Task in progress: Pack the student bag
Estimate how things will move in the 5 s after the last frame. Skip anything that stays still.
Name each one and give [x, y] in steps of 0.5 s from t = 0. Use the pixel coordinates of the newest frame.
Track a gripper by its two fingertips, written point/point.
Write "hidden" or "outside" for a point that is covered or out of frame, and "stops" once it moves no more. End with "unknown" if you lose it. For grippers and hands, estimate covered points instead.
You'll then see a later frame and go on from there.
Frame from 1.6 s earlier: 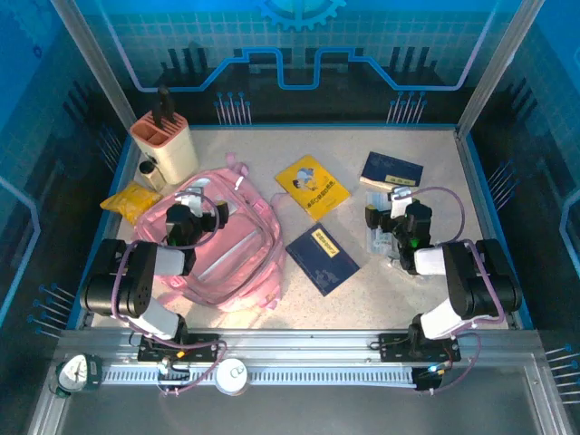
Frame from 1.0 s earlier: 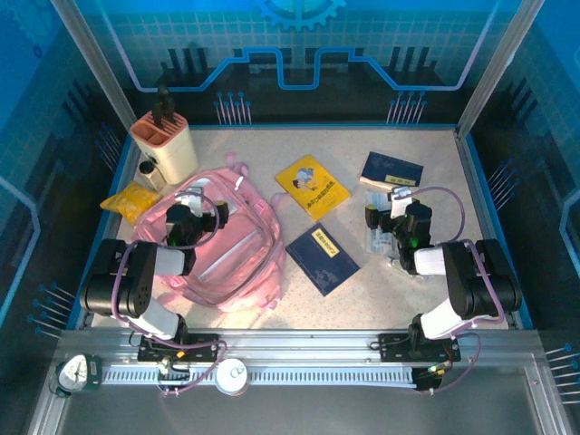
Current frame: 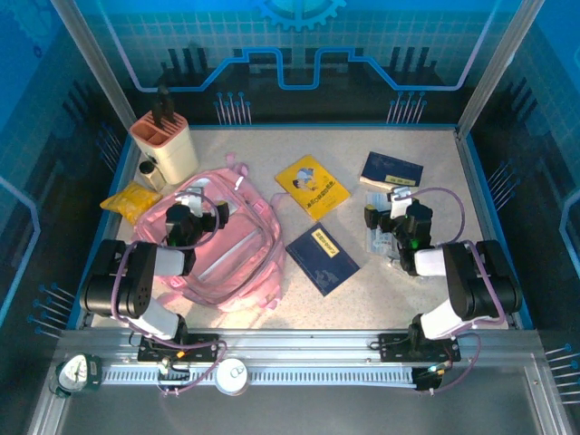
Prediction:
pink backpack: [213, 238] [213, 238] [213, 238] [213, 238] [213, 238] [221, 239] [233, 241] [248, 232] [250, 227] stops
yellow picture book: [313, 187] [313, 187] [313, 187] [313, 187] [313, 187] [313, 187] [314, 187] [324, 187] [339, 193] stops
robot's left gripper: [192, 202]/[222, 202] [181, 190]/[212, 187] [182, 211]/[206, 197] [180, 261]/[201, 236] [176, 287]/[197, 260] [185, 284]/[205, 257] [201, 277]/[219, 253] [214, 249]/[237, 229] [199, 217]/[224, 200] [203, 233]/[230, 217] [236, 280]/[261, 267]
robot's right gripper: [371, 206]/[400, 200] [380, 186]/[411, 185] [390, 198]/[416, 210] [326, 222]/[352, 224] [274, 222]/[297, 219] [264, 217]/[276, 215] [284, 225]/[285, 225] [299, 227]/[300, 227] [270, 246]/[285, 243] [290, 221]/[310, 222] [293, 216]/[309, 219]

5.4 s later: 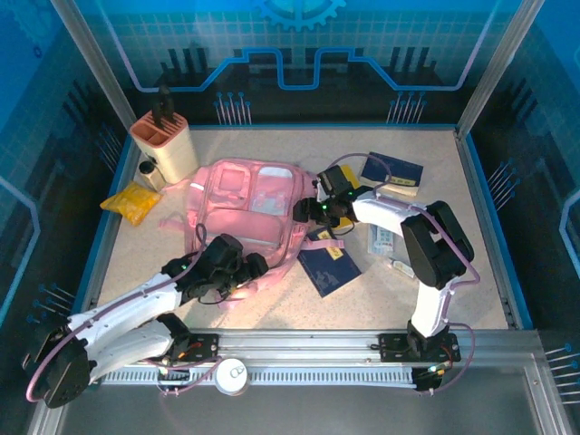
pink backpack: [247, 226] [253, 217] [258, 208] [263, 199] [262, 199] [261, 198] [260, 198] stops
robot's left gripper: [240, 282]/[264, 268] [235, 276]/[258, 263] [224, 239]/[247, 227] [213, 224]/[239, 213] [245, 239]/[268, 235] [284, 256]/[302, 258] [289, 243]/[307, 244] [289, 231]/[304, 230] [288, 226]/[296, 225] [288, 225]/[291, 224] [273, 238]/[276, 237]
robot's right gripper: [297, 217]/[315, 220] [300, 215]/[301, 215] [308, 206]/[308, 206] [307, 217]/[308, 217] [308, 215]/[308, 215] [307, 215]/[307, 215] [306, 212]/[307, 213] [303, 208]/[304, 209] [303, 207]/[303, 207] stops

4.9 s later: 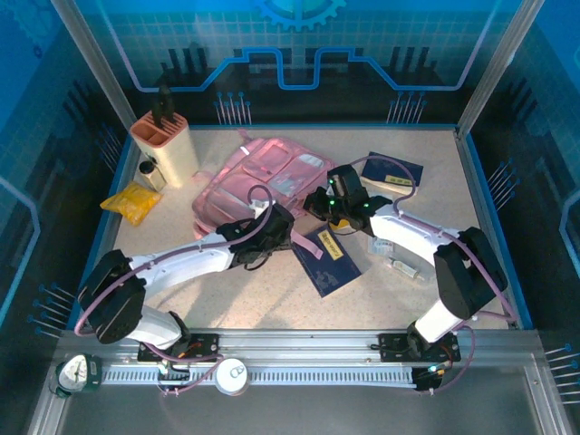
robot's left gripper: [278, 233]/[281, 233] [256, 246]/[258, 246] [264, 246]/[266, 246] [267, 246]/[267, 246] [267, 249]/[267, 249] [260, 250]/[260, 250] [266, 246]/[267, 246] [264, 241]/[270, 241] [266, 241]/[268, 241] [261, 238]/[261, 238] [258, 241]/[258, 241]
robot's right gripper: [306, 205]/[306, 205] [308, 196]/[308, 197] [305, 201]/[317, 207] [287, 226]/[303, 236] [288, 227]/[292, 230] [296, 223]/[296, 223] [300, 216]/[300, 216] [299, 217]/[299, 217] [298, 218]/[299, 218] [299, 216]/[300, 216] [297, 207]/[298, 208]

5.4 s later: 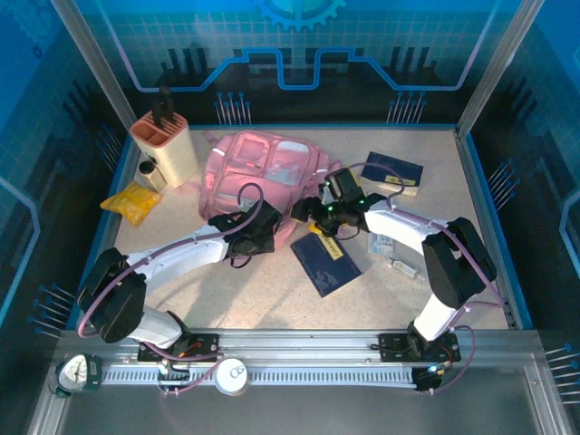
pink backpack: [262, 189] [262, 195] [263, 201] [264, 195] [265, 195] [265, 195] [265, 195] [265, 195] [264, 193] [264, 190] [266, 188]
robot's left gripper: [260, 242]/[260, 242] [260, 245]/[260, 245] [256, 253]/[257, 253] [257, 254]/[258, 254] [265, 250]/[274, 250] [274, 243]/[289, 242] [268, 242]/[276, 240] [272, 241]/[274, 241] [269, 239]/[271, 239] [251, 241]/[253, 241] [257, 243]/[258, 242]
robot's right gripper: [293, 217]/[309, 227] [283, 222]/[287, 225] [302, 222]/[302, 222] [313, 205]/[315, 206] [301, 222]/[318, 228] [303, 222]/[320, 231] [301, 221]/[317, 230] [299, 221]/[315, 230] [292, 230]/[299, 234] [308, 223]/[308, 223] [316, 212]/[329, 218]

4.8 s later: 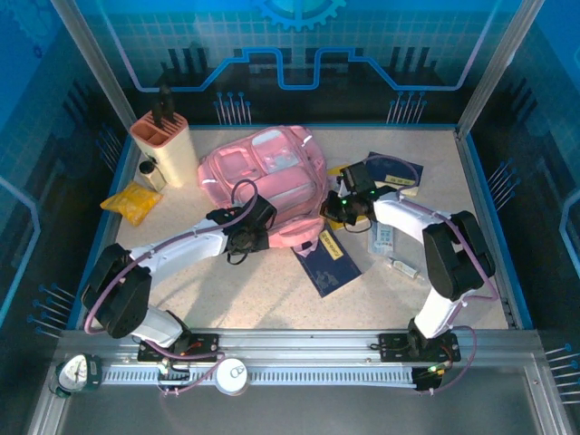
pink backpack: [266, 188] [266, 188] [266, 188] [266, 188] [263, 188] [261, 188] [261, 188] [261, 191] [261, 196] [259, 201] [256, 203]
thin navy notebook with yellow label: [325, 260] [325, 260] [325, 260] [325, 260] [325, 260] [325, 260] [325, 260] [326, 263] [328, 270] stops
robot's left gripper: [253, 242]/[254, 242] [259, 243]/[259, 243] [258, 244]/[259, 243] [257, 244]/[257, 244] [240, 244]/[240, 244] [240, 241]/[240, 241] [240, 241]/[240, 241] [238, 240]/[238, 240] [217, 233]/[218, 233] [200, 221]/[200, 221] [190, 211]/[202, 204]
robot's right gripper: [322, 214]/[322, 214] [293, 221]/[314, 229] [281, 216]/[296, 226] [292, 226]/[293, 226] [300, 222]/[301, 222] [260, 230]/[271, 219] [256, 241]/[260, 229] [258, 239]/[258, 238] [260, 244]/[260, 243] [248, 249]/[248, 249] [238, 263]/[242, 245]

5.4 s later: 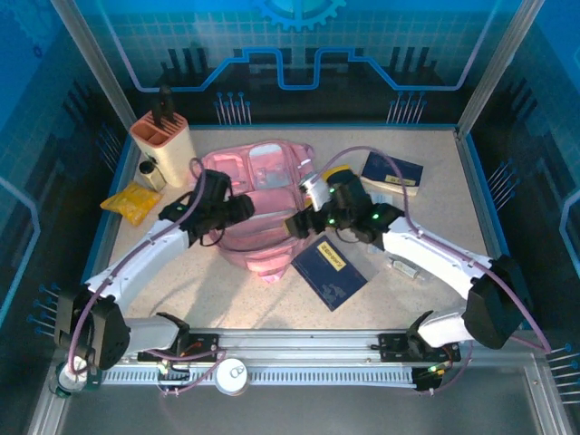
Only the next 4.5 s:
yellow picture book: [343, 197] [342, 197] [341, 199] [340, 211] [342, 214] [342, 215] [342, 213] [342, 211] [344, 198] [347, 181]
clear plastic pencil case: [381, 224] [381, 224] [381, 227] [383, 241] stops
small white glue stick: [405, 268] [405, 268] [406, 270] [413, 280] [414, 283] stops
robot's left gripper: [232, 213]/[248, 207] [314, 227]/[329, 225] [318, 227]/[331, 226] [300, 219]/[312, 217] [312, 224]/[325, 220] [318, 229]/[329, 226] [315, 226]/[320, 225] [315, 226]/[319, 225] [311, 220]/[324, 217] [272, 199]/[293, 185]
robot's right gripper: [286, 222]/[306, 206] [337, 207]/[351, 210] [340, 210]/[351, 213] [335, 229]/[347, 233] [350, 215]/[368, 221] [347, 216]/[366, 221] [345, 214]/[362, 219] [349, 217]/[356, 220] [354, 205]/[355, 206] [358, 172]/[359, 173]

